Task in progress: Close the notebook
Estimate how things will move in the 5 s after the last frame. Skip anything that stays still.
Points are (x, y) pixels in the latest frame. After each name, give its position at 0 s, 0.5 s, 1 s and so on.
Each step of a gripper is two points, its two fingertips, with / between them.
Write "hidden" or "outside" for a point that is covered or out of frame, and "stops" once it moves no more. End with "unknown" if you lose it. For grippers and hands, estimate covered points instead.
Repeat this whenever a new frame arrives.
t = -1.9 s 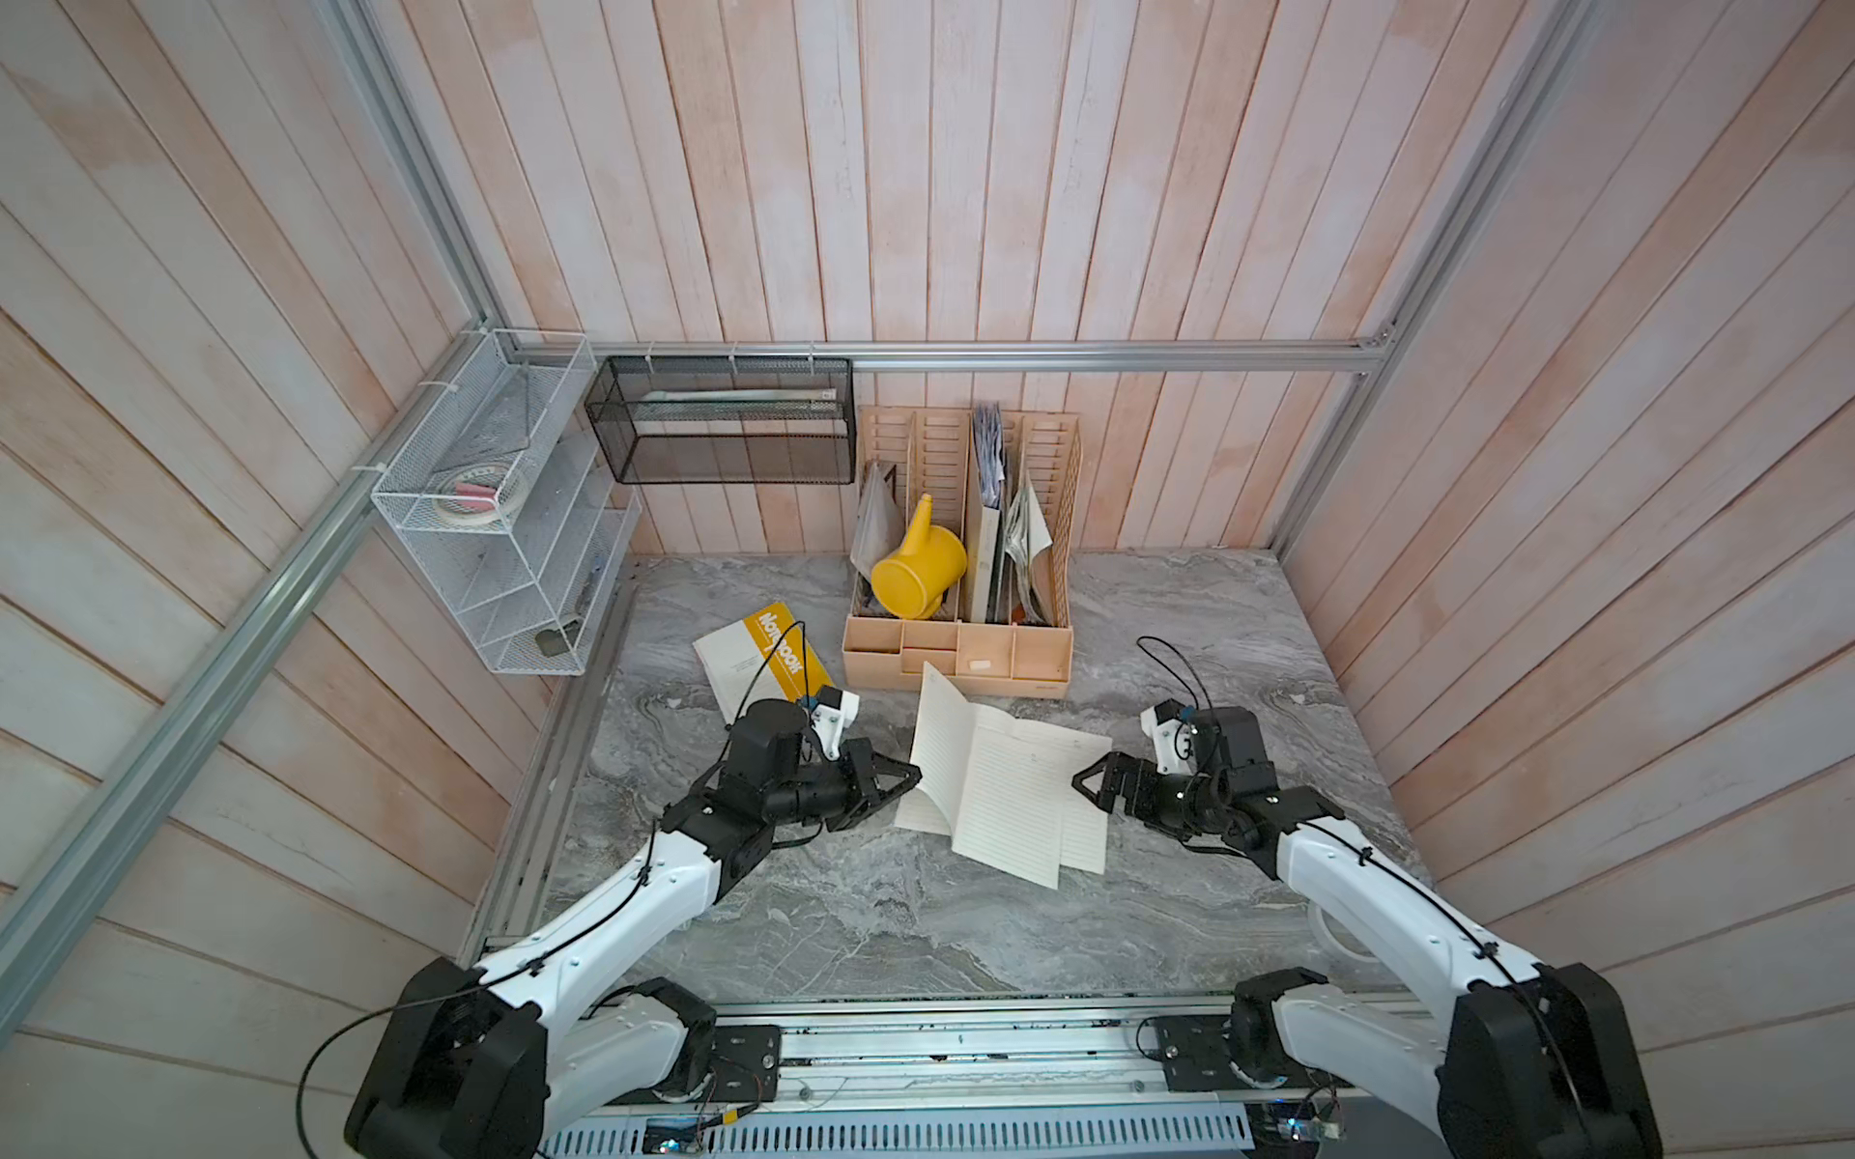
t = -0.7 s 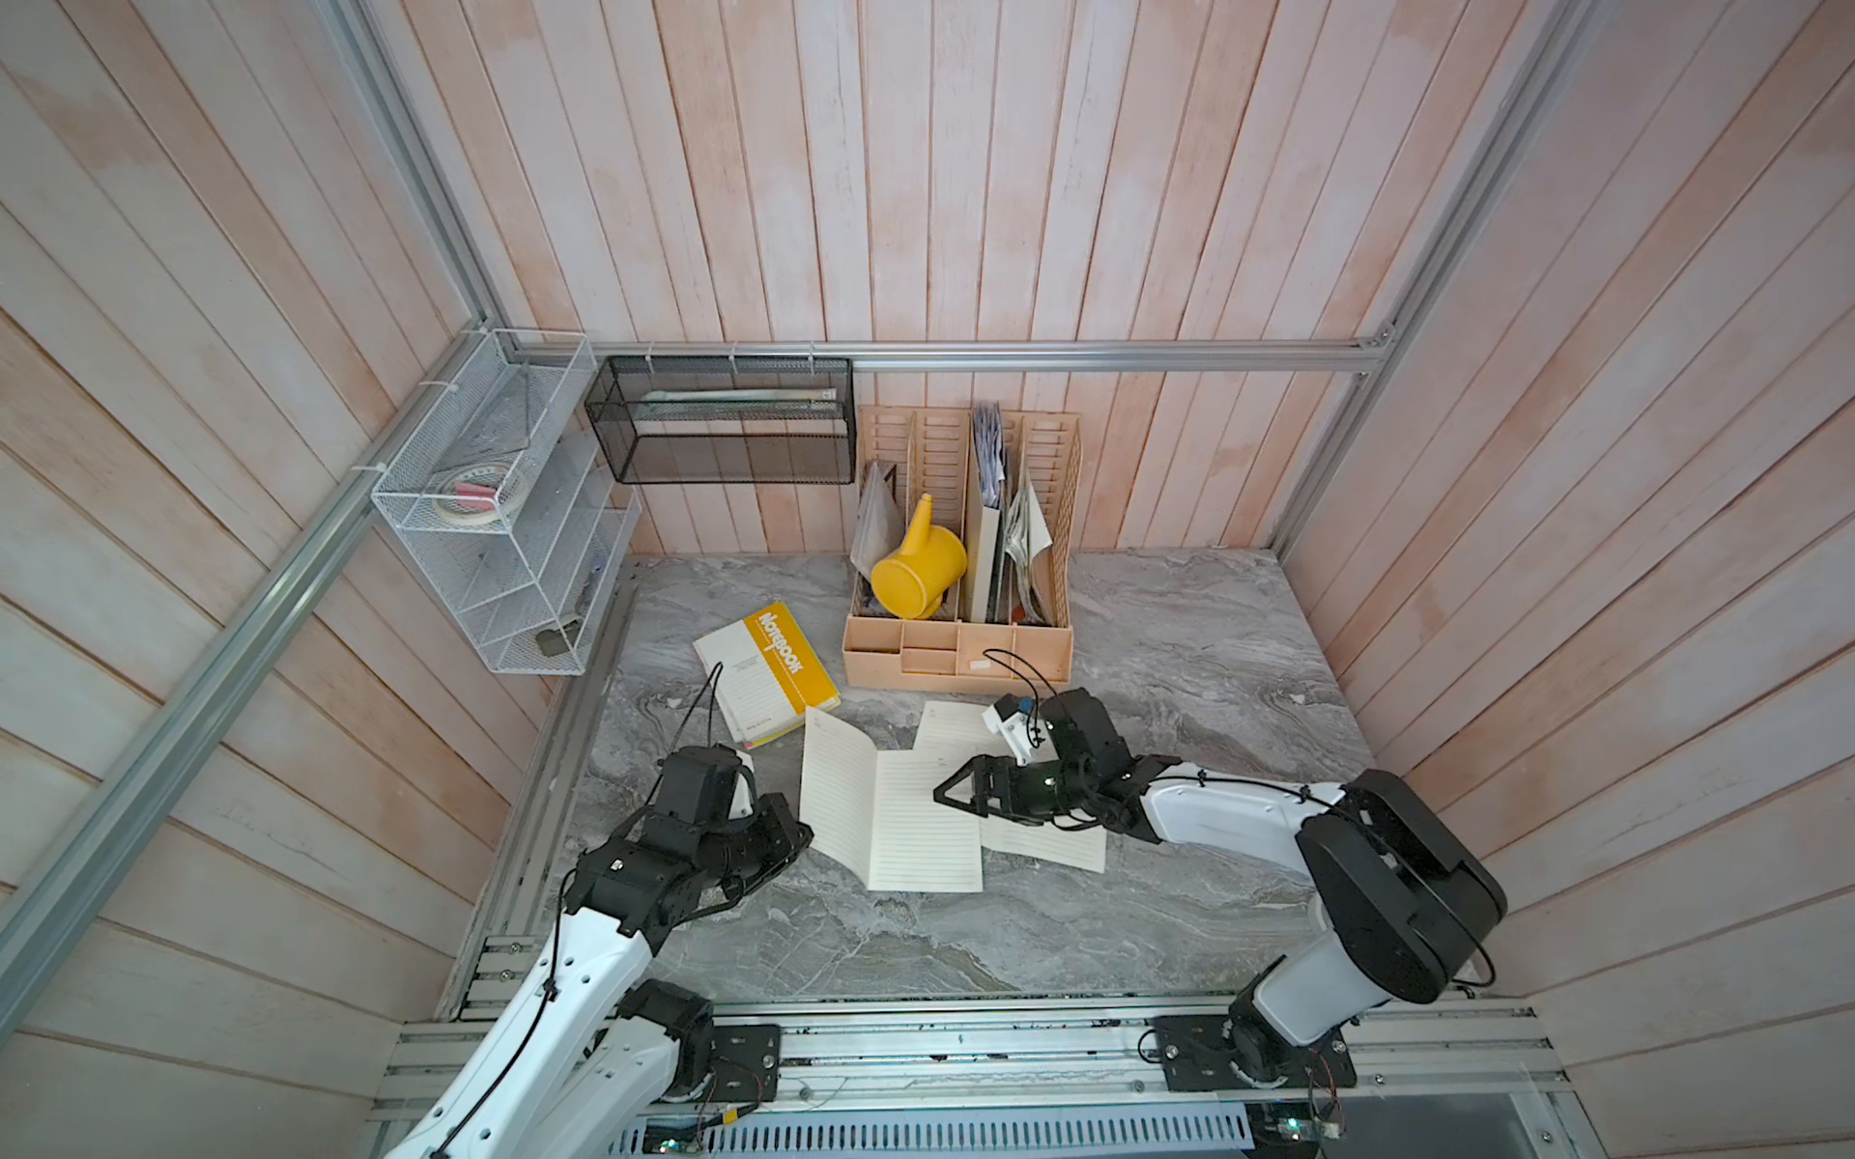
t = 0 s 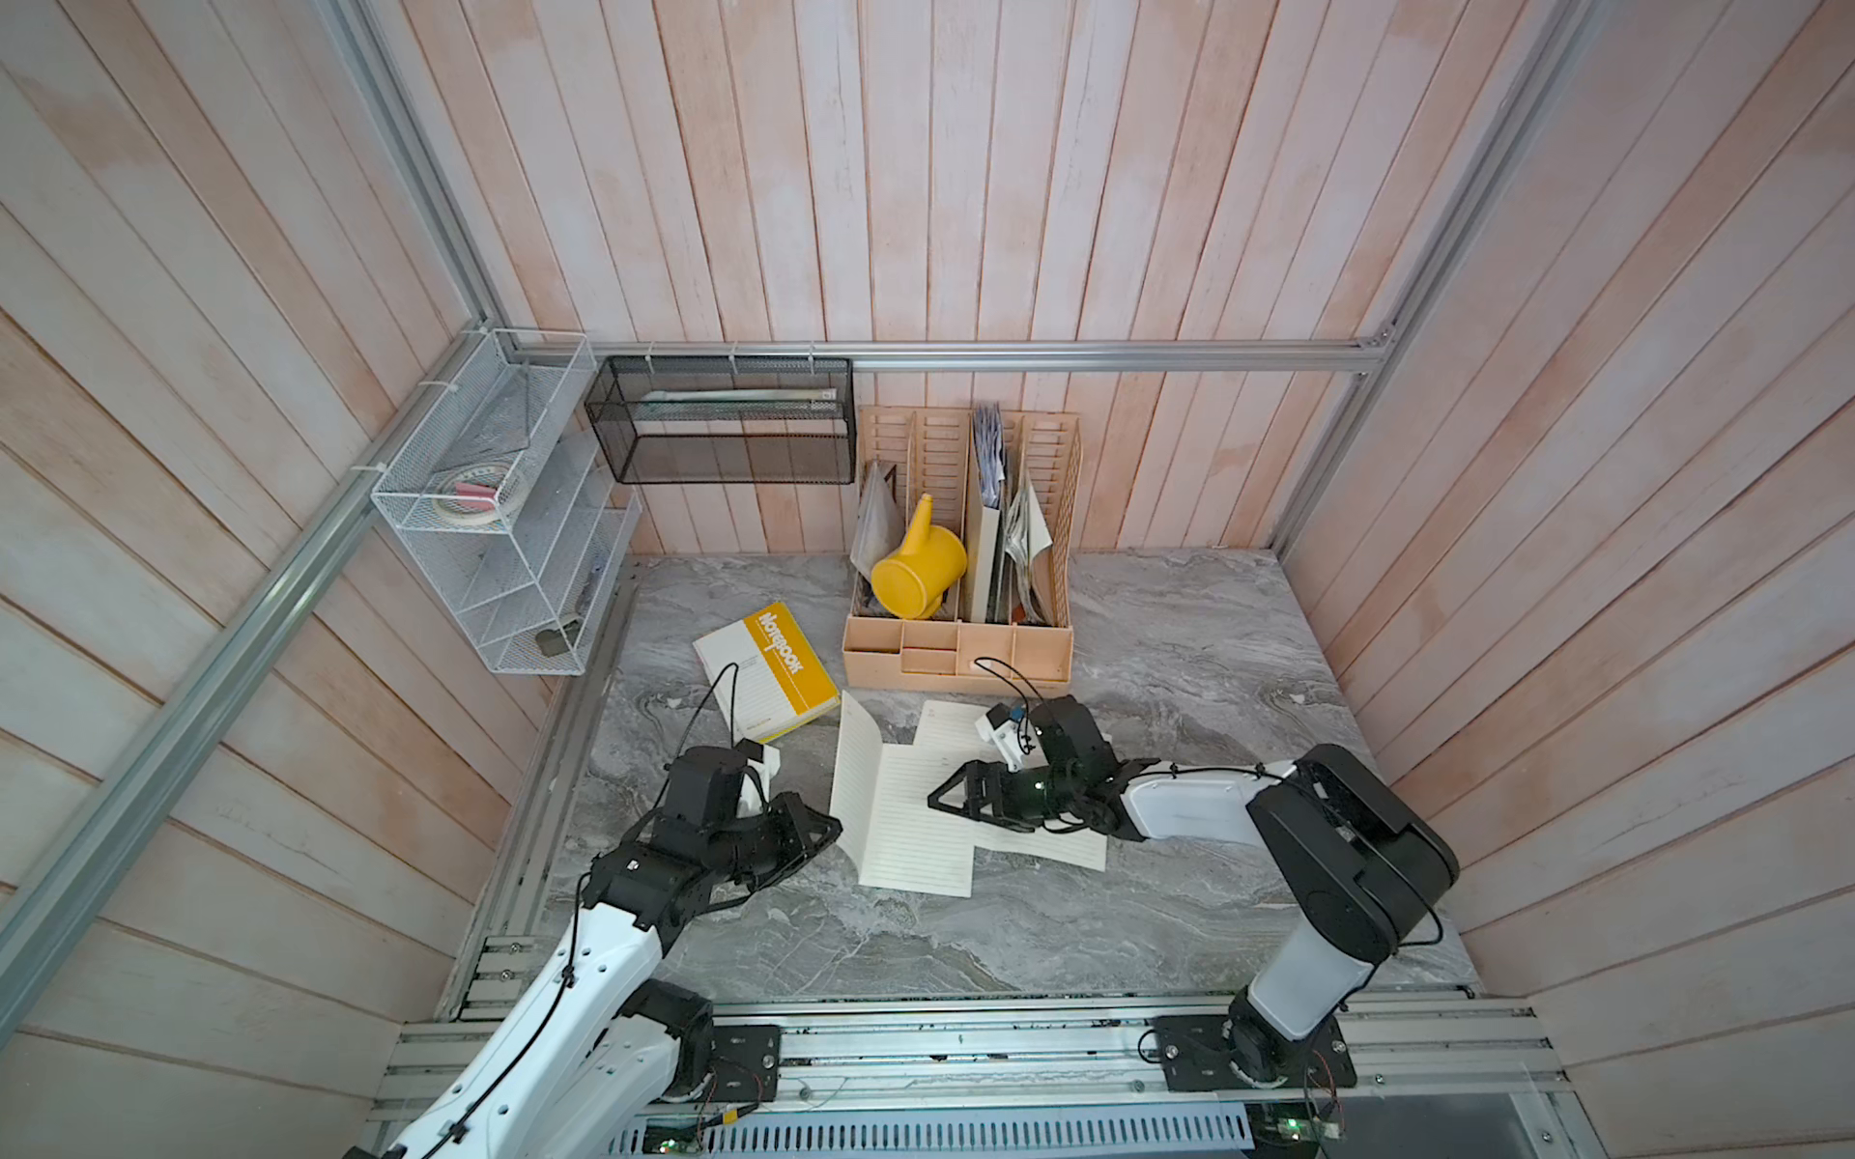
robot's left gripper: (835, 832)/(840, 828) (860, 809)/(867, 803) (882, 786)/(890, 778) (813, 685)/(827, 678) (763, 740)/(777, 734) (755, 771)/(769, 764) (814, 748)/(826, 740) (894, 756)/(904, 749) (902, 783)/(912, 775) (930, 788)/(940, 780) (942, 788)/(951, 780)
robot's right gripper: (929, 802)/(968, 813) (930, 805)/(969, 816) (929, 805)/(968, 816) (930, 806)/(969, 817) (930, 807)/(969, 817) (931, 808)/(970, 818) (931, 808)/(970, 818) (931, 808)/(970, 818) (949, 763)/(989, 768) stops

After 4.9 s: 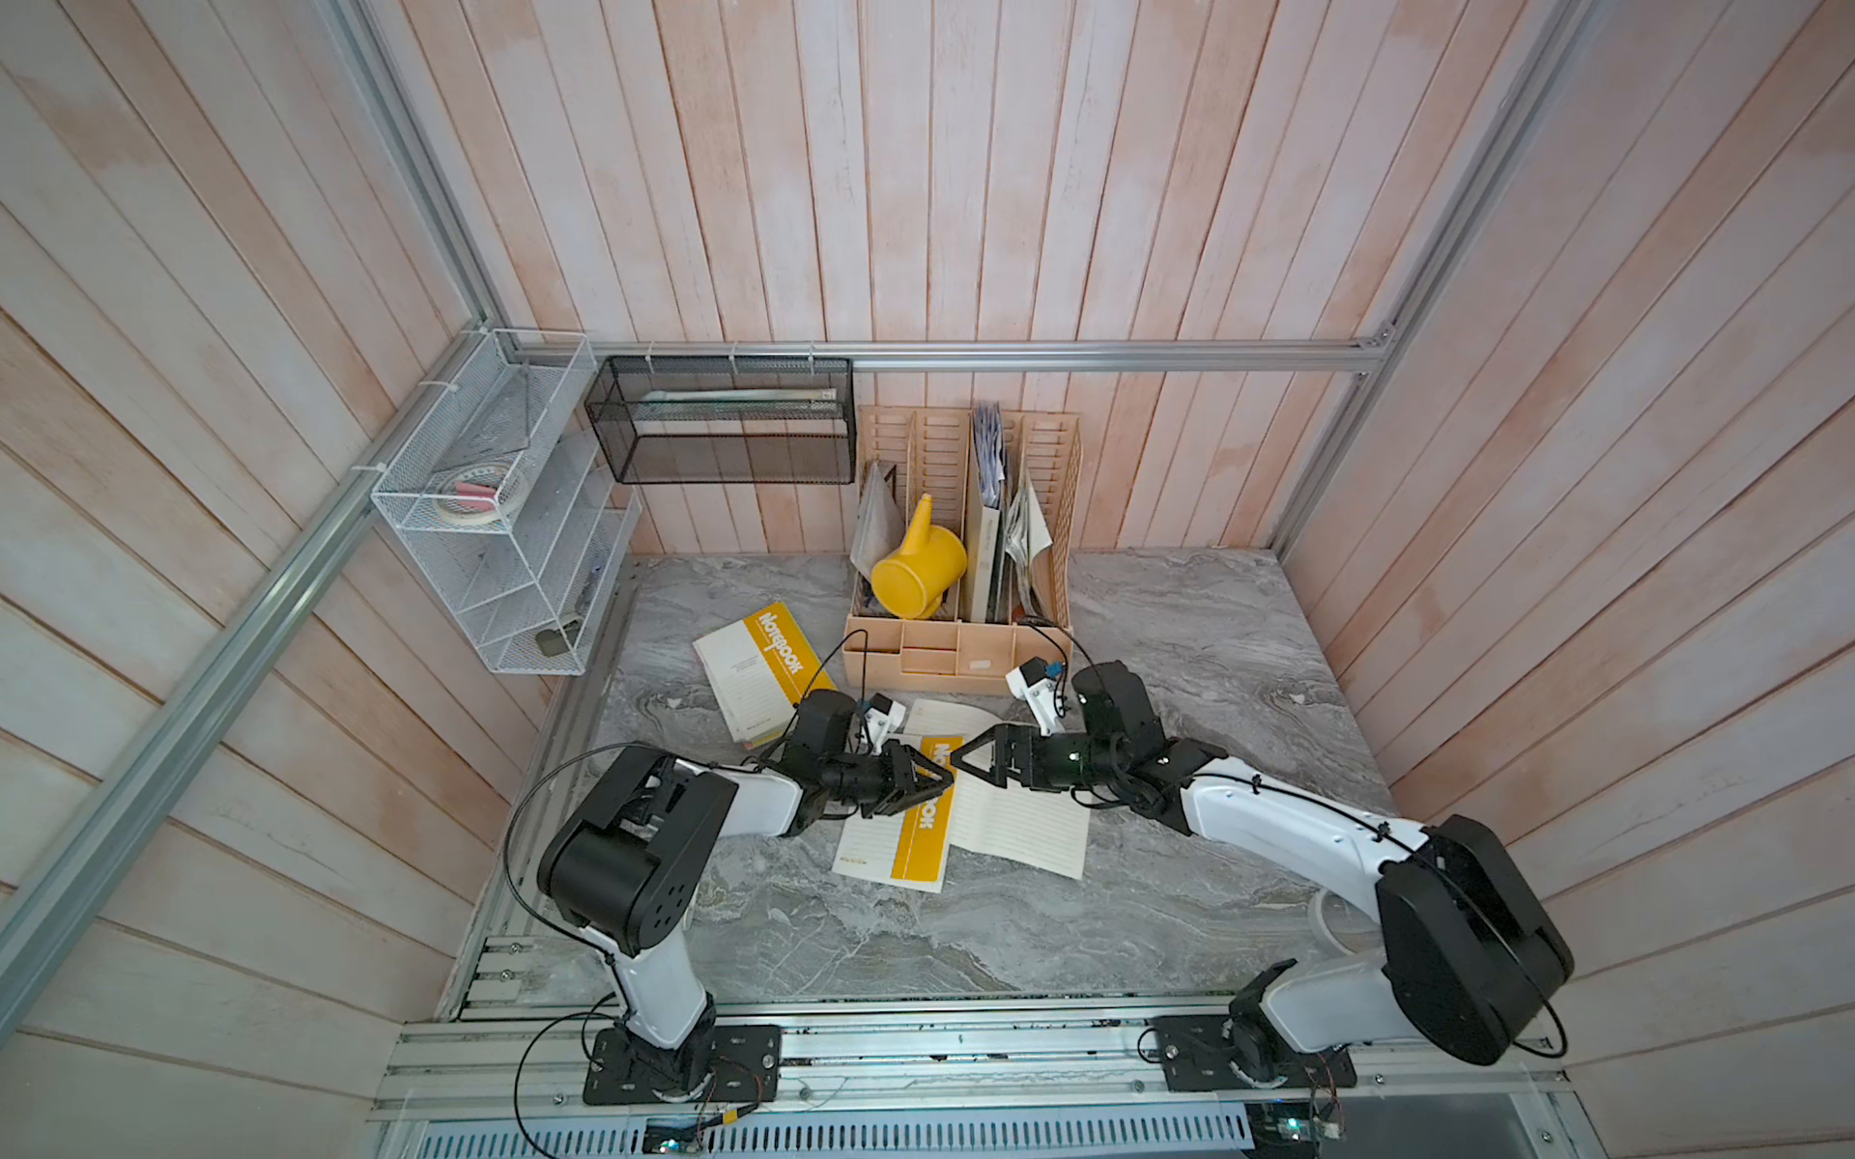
white and yellow notebook: (899, 811) (899, 814) (894, 814) (893, 812) (893, 811) (896, 814) (896, 811) (890, 789) (885, 767) (854, 726) (816, 682)
robot's left gripper: (942, 787)/(952, 779) (915, 797)/(927, 788) (888, 798)/(900, 788) (846, 787)/(860, 776) (839, 801)/(853, 791) (854, 802)/(860, 797) (858, 797)/(859, 797) (853, 778)/(854, 778) (849, 751)/(849, 750) (802, 695)/(802, 694) (746, 656)/(746, 655)
robot's right gripper: (952, 758)/(991, 765) (935, 773)/(967, 782) (905, 809)/(938, 821) (903, 814)/(940, 825) (903, 817)/(940, 825) (903, 817)/(940, 825) (904, 818)/(941, 825) (918, 809)/(959, 813) (932, 783)/(972, 785) (953, 777)/(992, 780) (966, 781)/(1005, 785)

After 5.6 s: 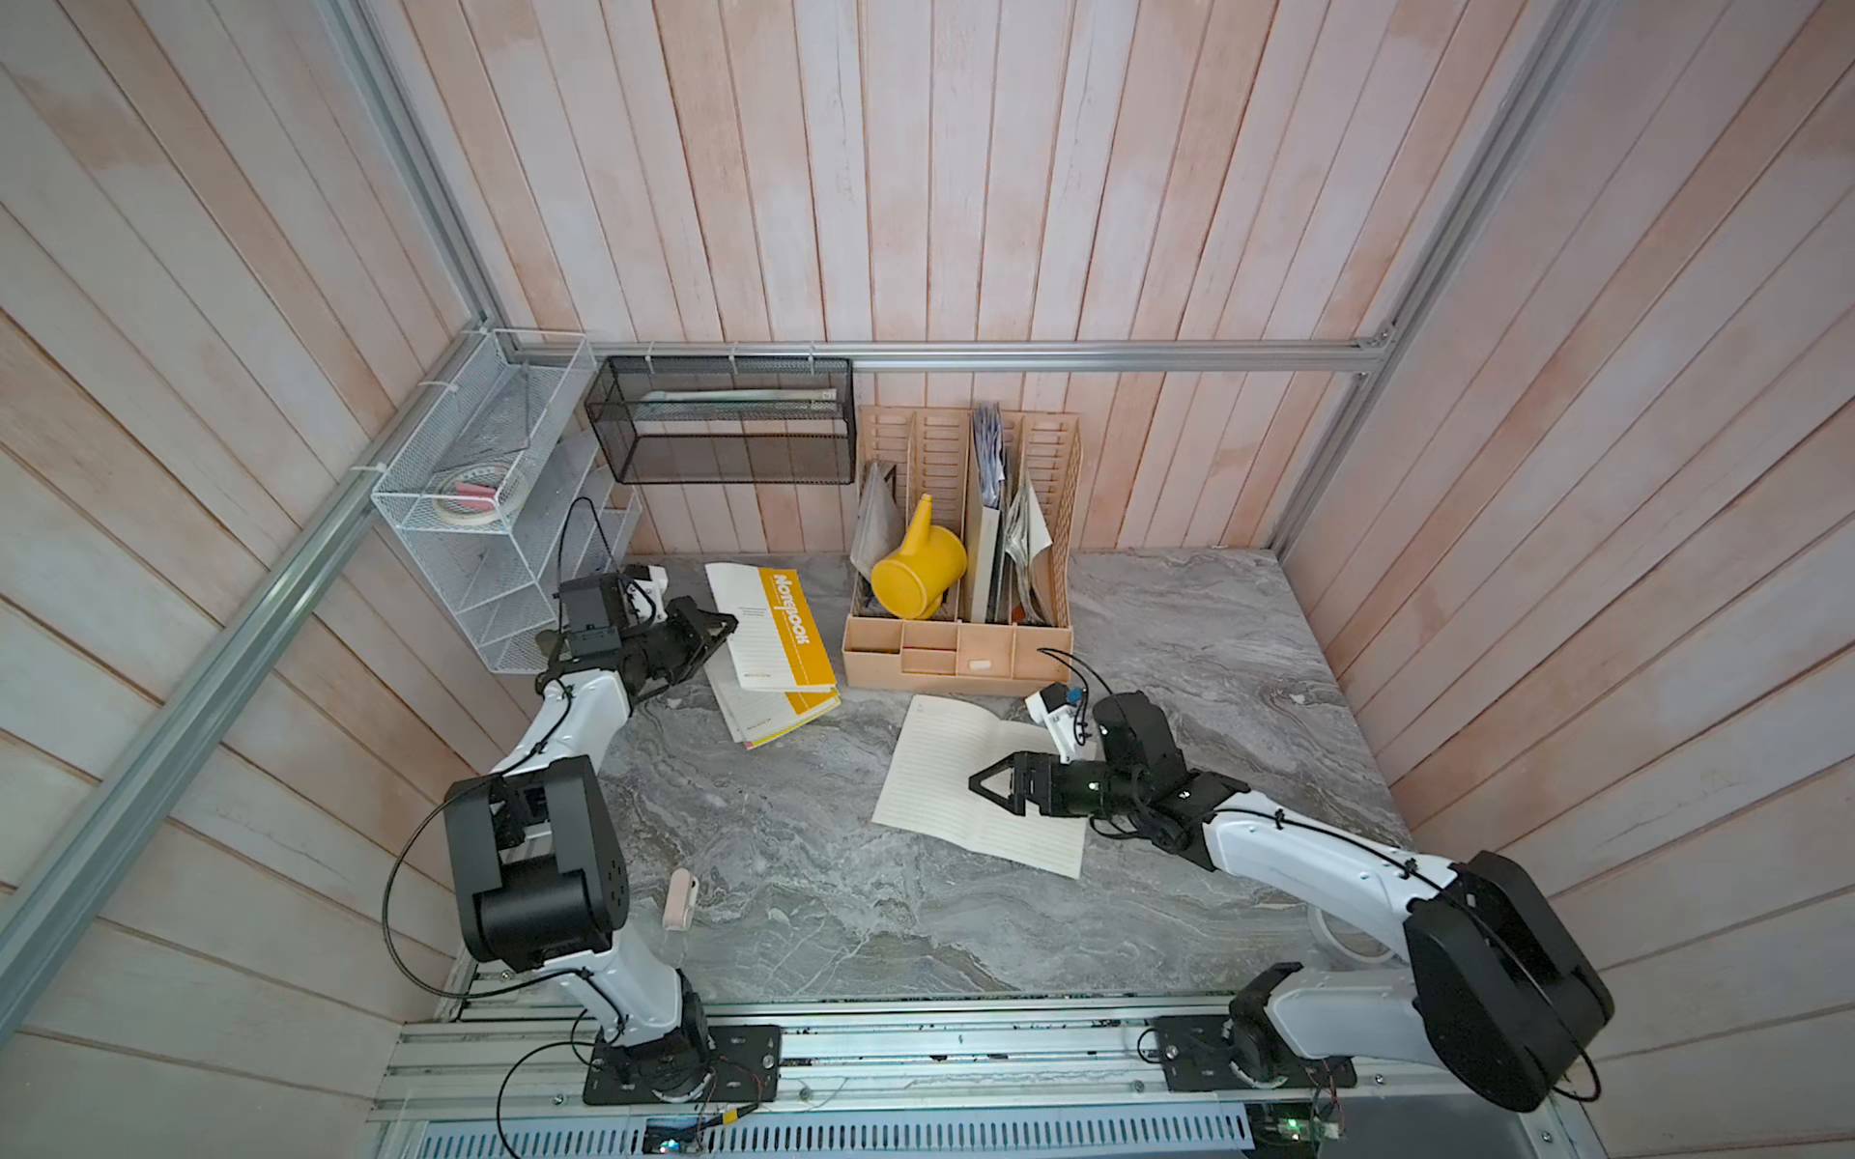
white and yellow notebook: (771, 629) (774, 640) (774, 652) (771, 664) stops
robot's left gripper: (734, 622)/(735, 621) (737, 633)/(738, 632) (736, 643)/(736, 643) (732, 649)/(733, 648) (735, 675)/(735, 675) (732, 679)/(735, 673) (723, 678)/(729, 669) (700, 671)/(709, 660) (742, 655)/(756, 640) (867, 752)/(889, 743) (873, 785)/(899, 775)
robot's right gripper: (971, 782)/(1011, 786) (976, 785)/(1016, 790) (981, 788)/(1021, 793) (983, 792)/(1023, 798) (984, 795)/(1024, 801) (985, 797)/(1025, 803) (984, 798)/(1024, 804) (984, 796)/(1023, 803) (986, 794)/(1024, 802) (1043, 779)/(1085, 798) (1043, 796)/(1086, 815)

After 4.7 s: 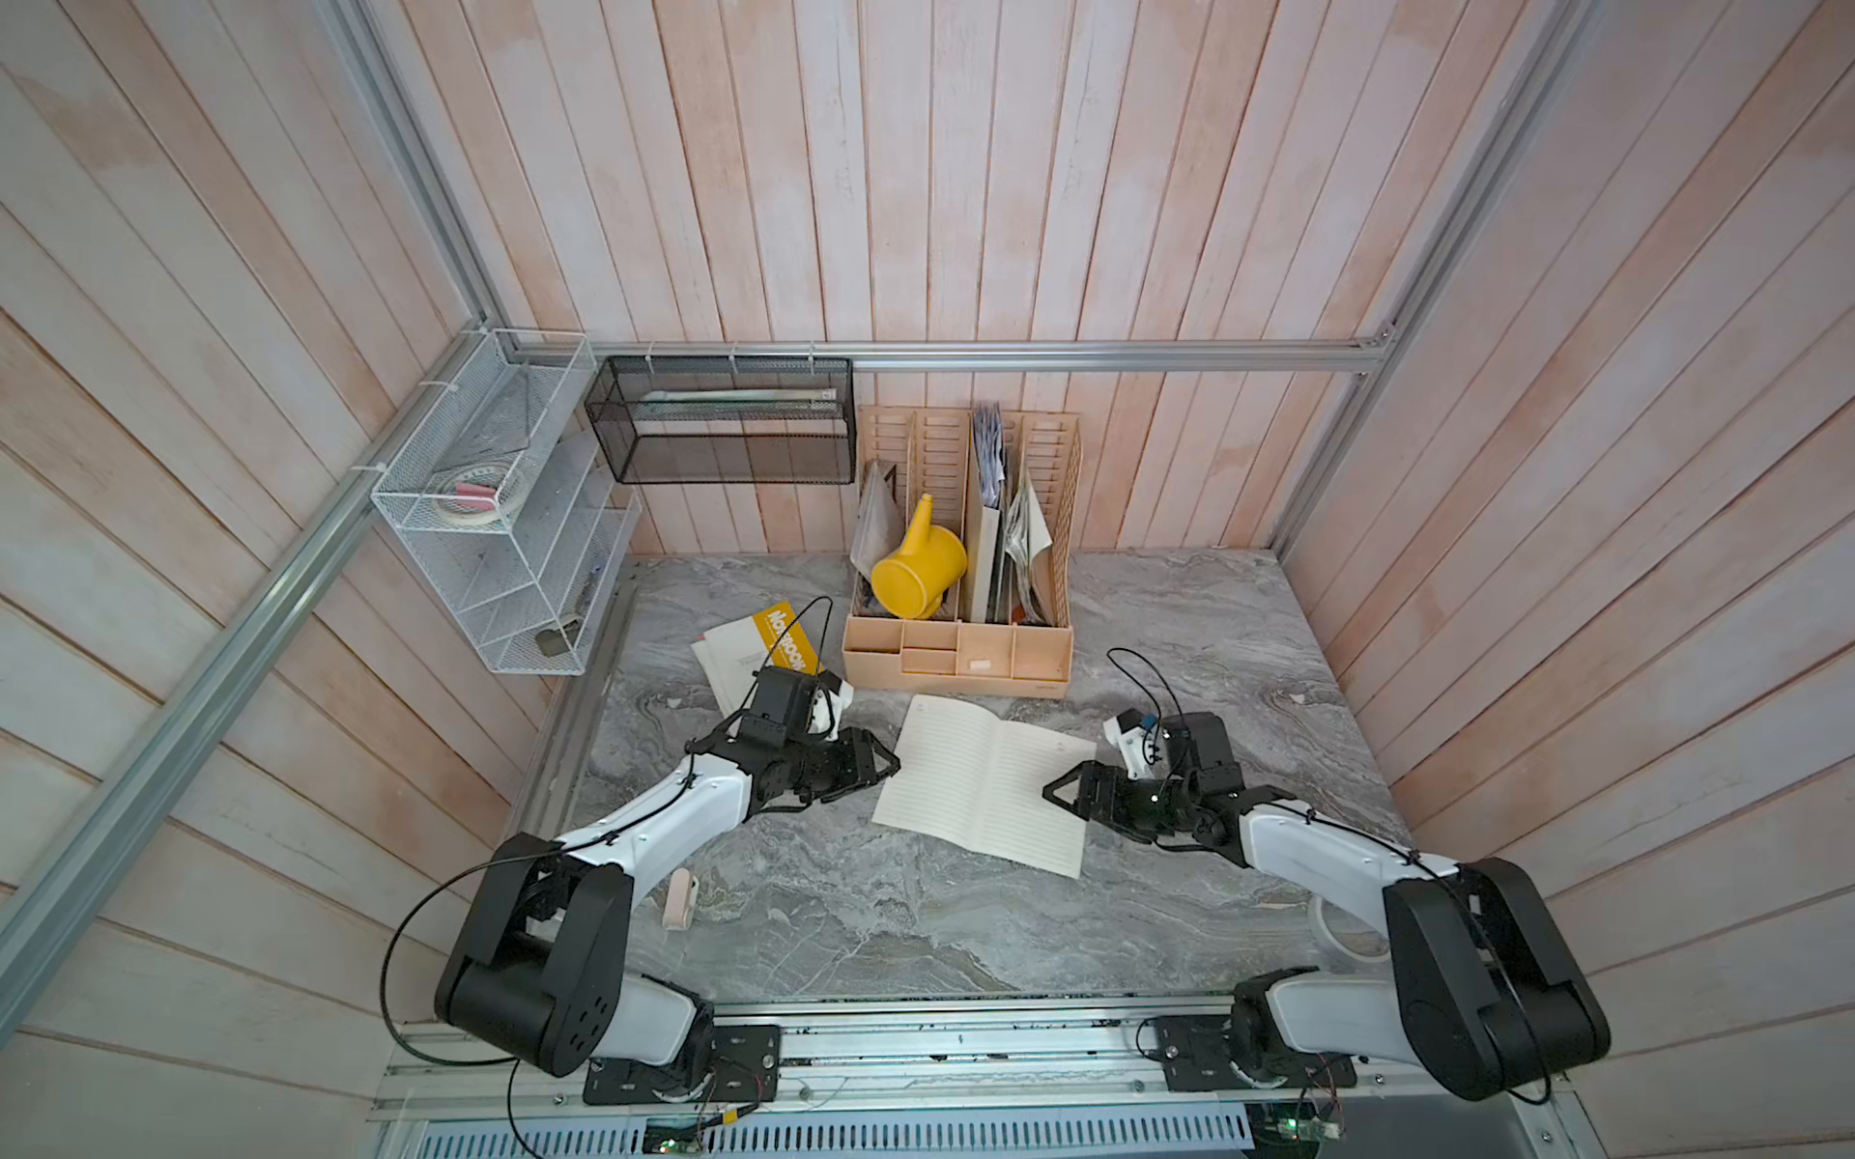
white and yellow notebook: (985, 785) (984, 783) (983, 782) (988, 784) (1000, 782) (1017, 784) stops
robot's left gripper: (873, 775)/(899, 765) (874, 787)/(900, 778) (875, 768)/(903, 760) (906, 775)/(931, 765) (924, 782)/(948, 766) (953, 772)/(976, 756) (989, 758)/(1014, 743) (1002, 760)/(1025, 744) (1029, 758)/(1049, 738) (1029, 769)/(1047, 747) (1017, 789)/(1039, 768)
robot's right gripper: (1045, 792)/(1088, 811) (1041, 794)/(1084, 813) (1041, 795)/(1083, 813) (1041, 795)/(1083, 813) (1042, 797)/(1084, 814) (1042, 797)/(1084, 814) (1043, 797)/(1084, 814) (1043, 797)/(1085, 815) (1046, 792)/(1089, 809) (1062, 772)/(1105, 788) (1062, 748)/(1096, 763)

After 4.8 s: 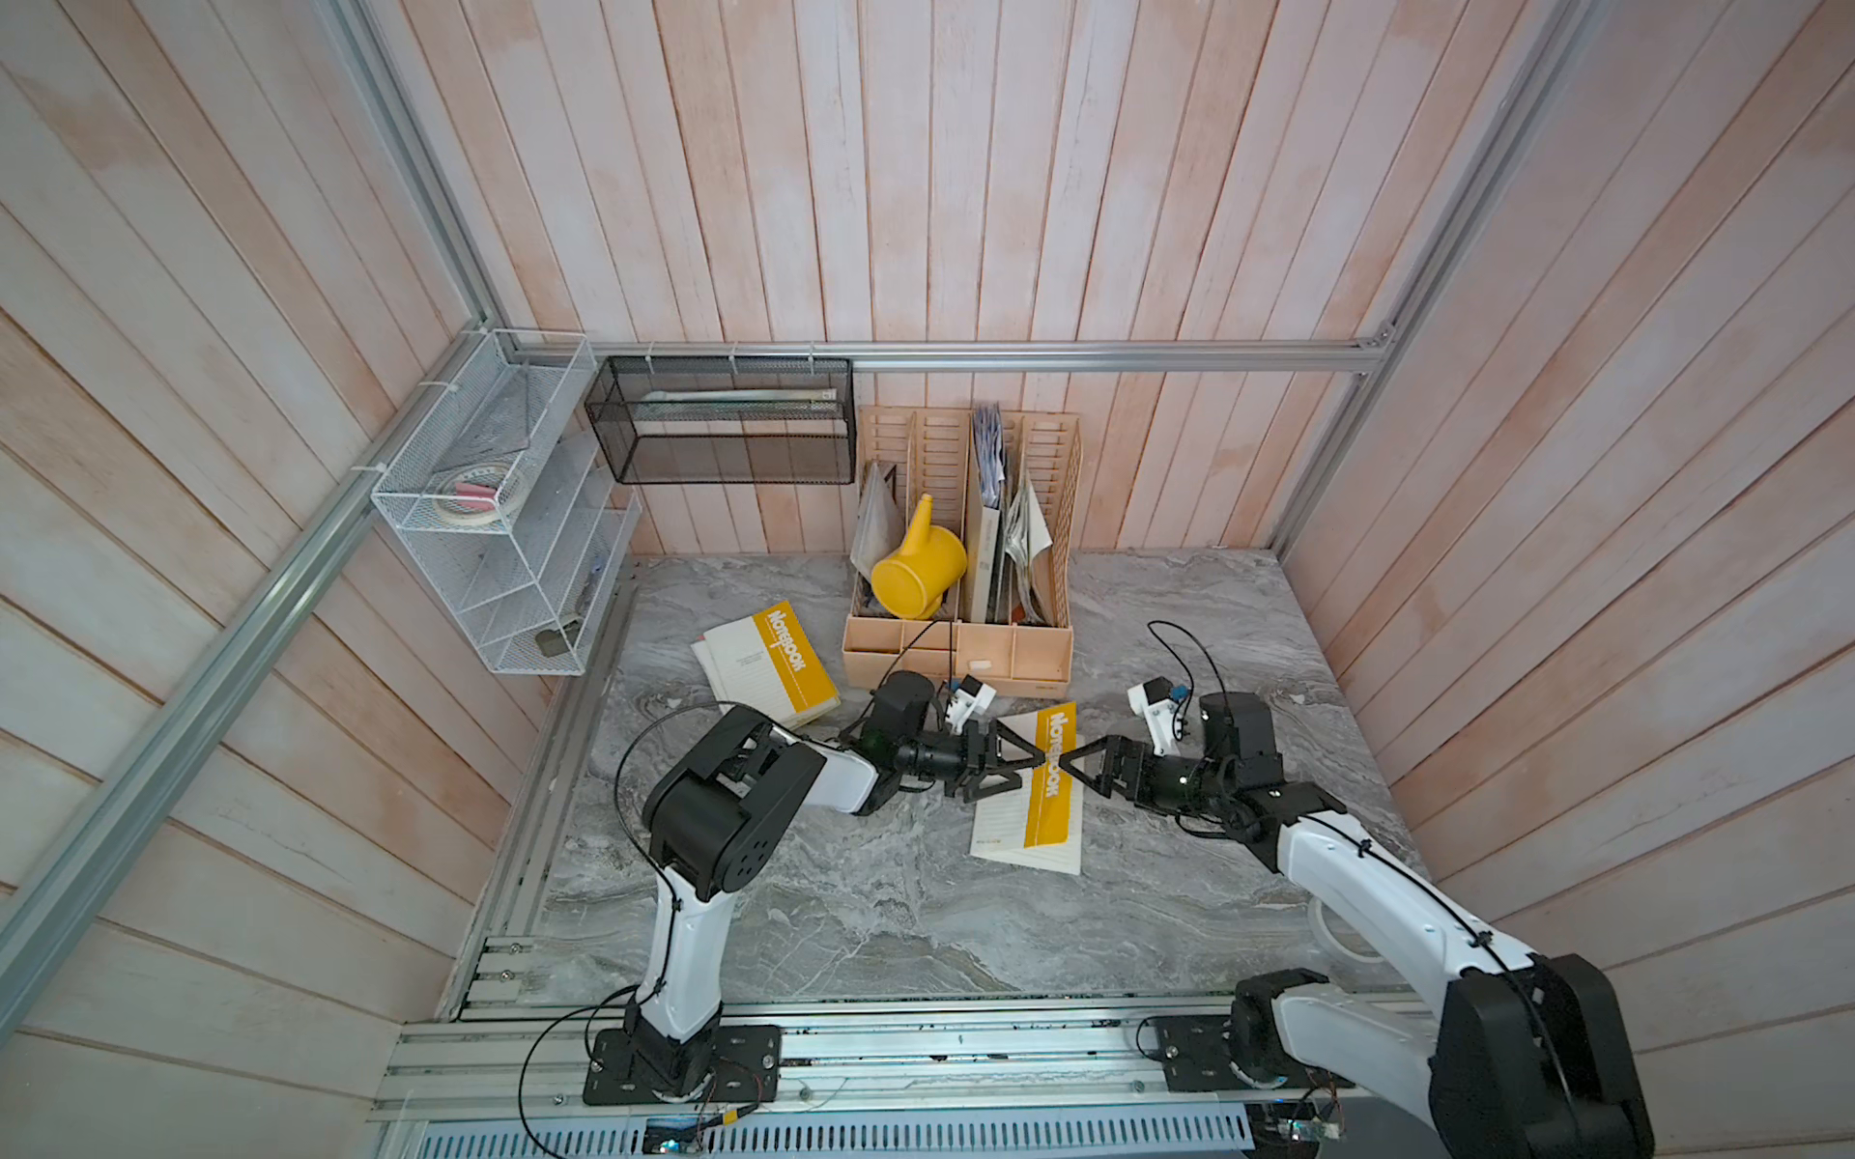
robot's left gripper: (1023, 780)/(1044, 758) (1012, 798)/(1036, 778) (1011, 799)/(1035, 780) (1010, 798)/(1033, 778) (991, 778)/(1013, 757) (983, 773)/(1009, 754) (965, 771)/(989, 755) (980, 790)/(1000, 776) (988, 796)/(999, 785) stops
robot's right gripper: (1062, 760)/(1101, 775) (1058, 752)/(1086, 768) (1047, 768)/(1072, 791) (1035, 787)/(1063, 812) (1034, 790)/(1063, 812) stops

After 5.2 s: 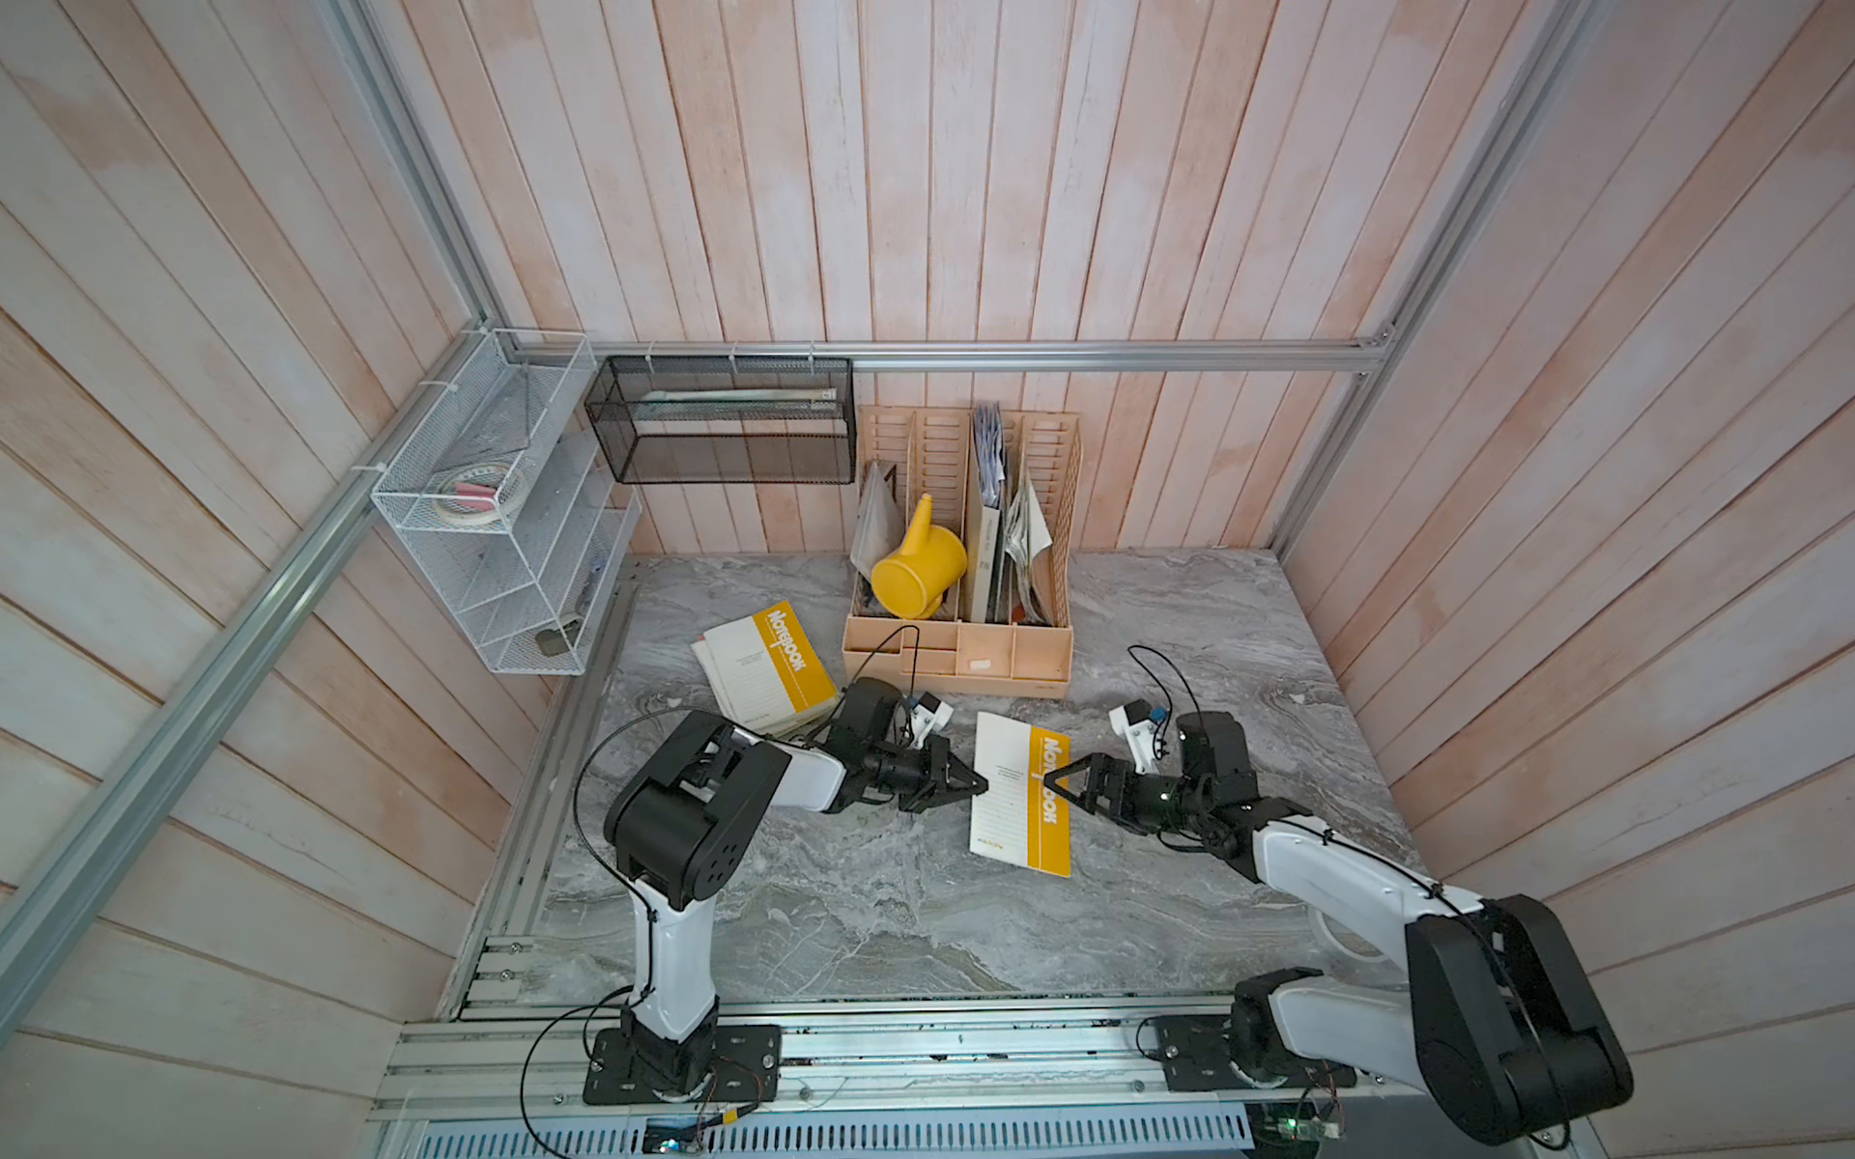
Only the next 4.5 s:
white and yellow notebook: (1020, 794) (996, 777) (934, 739) (869, 696) (813, 664) (783, 650) (771, 639) (769, 646) (771, 662) (771, 671)
robot's left gripper: (986, 788)/(987, 788) (965, 772)/(965, 771) (907, 740)/(908, 740) (832, 701)/(833, 701) (779, 669)/(780, 668) (751, 661)/(751, 660) (737, 634)/(737, 633) (742, 647)/(742, 646) (741, 661)/(742, 660) (739, 676)/(739, 675)
robot's right gripper: (1046, 779)/(1083, 798) (1040, 776)/(1077, 792) (1025, 772)/(1060, 786) (1017, 775)/(1052, 788) stops

